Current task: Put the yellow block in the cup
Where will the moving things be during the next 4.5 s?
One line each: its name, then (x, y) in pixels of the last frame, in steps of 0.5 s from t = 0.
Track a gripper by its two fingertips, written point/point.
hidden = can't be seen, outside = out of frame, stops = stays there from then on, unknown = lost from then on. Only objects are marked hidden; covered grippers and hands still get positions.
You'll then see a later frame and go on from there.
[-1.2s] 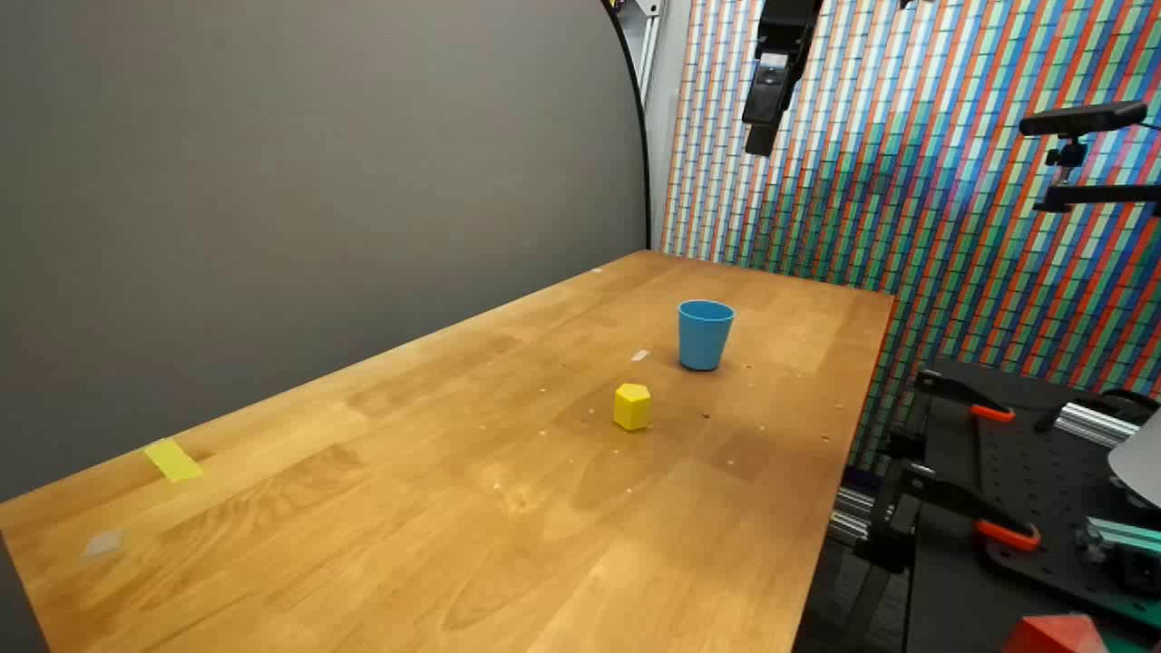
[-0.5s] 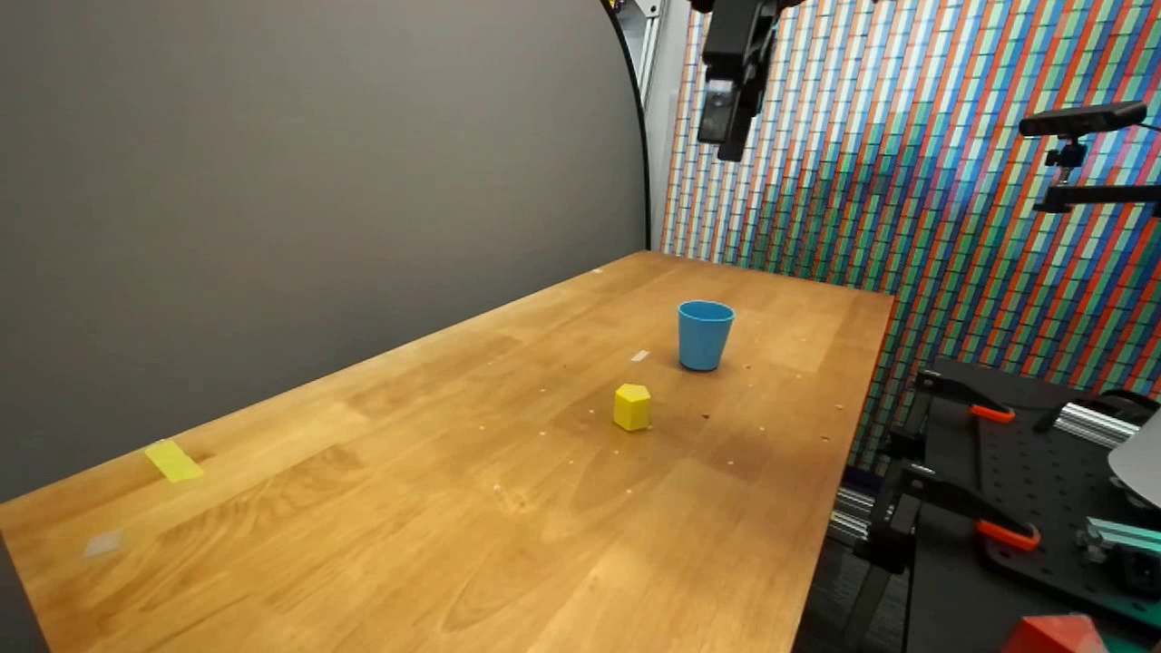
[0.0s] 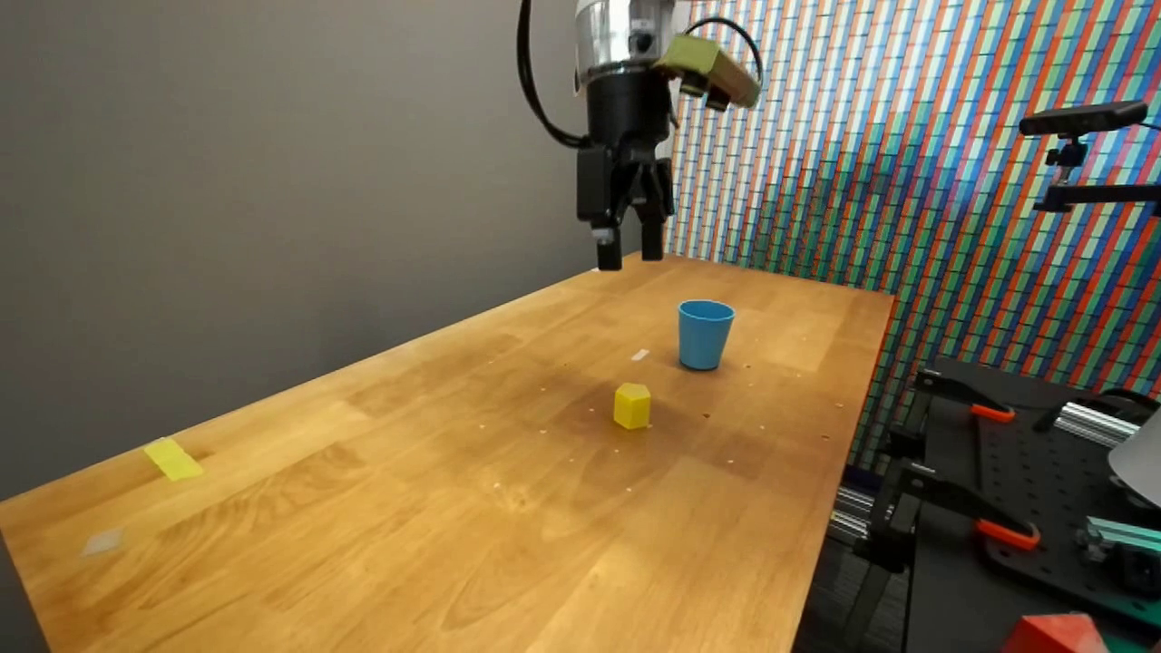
yellow block: (631, 406) (631, 406) (629, 405) (628, 404) (628, 397) (618, 337) (646, 265) (691, 288) (708, 296) hidden
gripper: (651, 263)/(613, 273) (638, 357)/(593, 375) (641, 384)/(589, 408) (655, 380)/(601, 413) (653, 398)/(618, 419) (632, 334)/(605, 346) (666, 269)/(635, 274) (708, 297)/(678, 298) (726, 301)/(695, 302) (727, 283)/(666, 280)

